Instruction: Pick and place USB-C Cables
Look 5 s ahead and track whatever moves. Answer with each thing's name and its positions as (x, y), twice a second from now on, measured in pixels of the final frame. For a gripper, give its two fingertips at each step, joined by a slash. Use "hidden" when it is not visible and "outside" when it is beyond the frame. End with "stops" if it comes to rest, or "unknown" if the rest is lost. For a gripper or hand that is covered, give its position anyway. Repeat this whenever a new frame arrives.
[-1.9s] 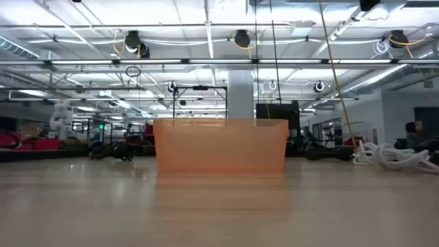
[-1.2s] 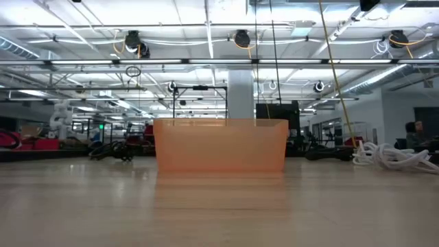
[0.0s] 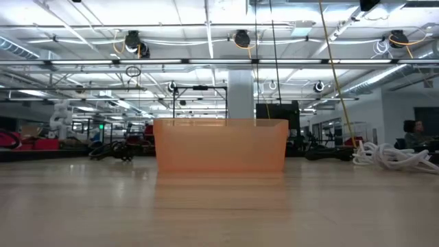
robot's right gripper: outside outside outside outside outside outside outside outside outside (322, 45)/(322, 46) (338, 82)/(339, 82)

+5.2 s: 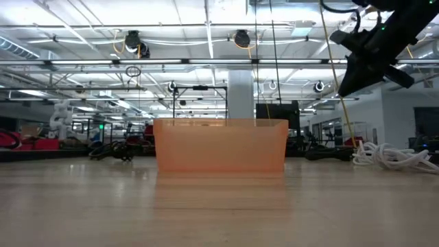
white coiled cable: (396, 157) (396, 157) (396, 157) (396, 157) (396, 157) (396, 157) (393, 157) (366, 148) (309, 105) (274, 66) (260, 42)
robot's right gripper: (340, 92)/(342, 93) (356, 106)/(358, 107) (376, 116)/(378, 116) (379, 123)/(384, 125) (370, 128)/(403, 134) (367, 143)/(404, 149) (369, 161)/(399, 164) (356, 155)/(365, 156) (293, 98)/(298, 103) (265, 55)/(268, 60) (253, 31)/(254, 37)

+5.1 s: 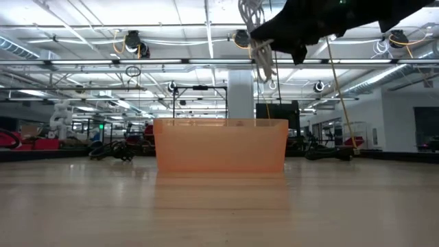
white coiled cable: (257, 37) (248, 54) (248, 63) (232, 99) (209, 145) stops
robot's right gripper: (251, 37)/(252, 43) (243, 54)/(244, 59) (241, 71)/(243, 76) (240, 69)/(243, 79) (238, 64)/(244, 80) (272, 54)/(280, 68) (307, 58)/(316, 70) (313, 76)/(324, 80) (320, 89)/(333, 88) (328, 115)/(345, 115) (331, 133)/(346, 133)

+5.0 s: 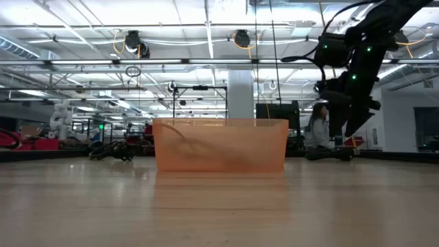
tightly bundled black cable: (330, 154) (330, 154) (330, 154) (329, 154) (328, 154) (313, 150) (296, 143) (279, 133) (264, 114) (246, 90) (235, 77)
robot's right gripper: (331, 133)/(346, 133) (325, 144)/(333, 141) (327, 155)/(333, 151) (328, 155)/(332, 153) (324, 152)/(325, 152) (317, 150)/(319, 150) (300, 143)/(301, 143) (276, 126)/(276, 126) (268, 119)/(268, 119) (244, 68)/(244, 68) (239, 62)/(239, 62)

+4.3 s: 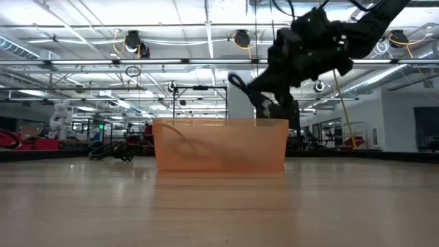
tightly bundled black cable: (251, 95) (239, 82) (228, 70) (225, 115) (223, 160) stops
robot's right gripper: (249, 85)/(249, 85) (239, 62)/(239, 62) (228, 65)/(228, 65) (227, 88)/(227, 89) (226, 84)/(228, 94) (227, 69)/(229, 81) (235, 74)/(236, 83) (239, 84)/(239, 92) stops

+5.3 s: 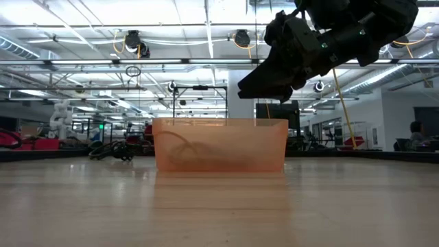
loosely coiled black cable: (112, 151) (112, 151) (112, 151) (112, 151) (112, 151) (112, 151) (112, 151) (112, 151) (110, 151) (115, 150) (136, 119)
robot's left gripper: outside outside (135, 69)/(135, 69) (122, 88)/(122, 88) (128, 108)/(125, 111) (129, 125)/(126, 127) (132, 136)/(128, 140) (133, 147)/(127, 152) (133, 150)/(133, 152) (143, 146)/(143, 146) (156, 115)/(156, 115)
robot's right gripper: (240, 87)/(241, 95) (240, 87)/(241, 96) (240, 88)/(242, 98) (239, 87)/(242, 97) (232, 66)/(234, 79) (232, 66)/(234, 79) (232, 66)/(234, 79) (232, 66)/(234, 79) (232, 66)/(234, 79) (232, 66)/(234, 79) (231, 62)/(233, 75)

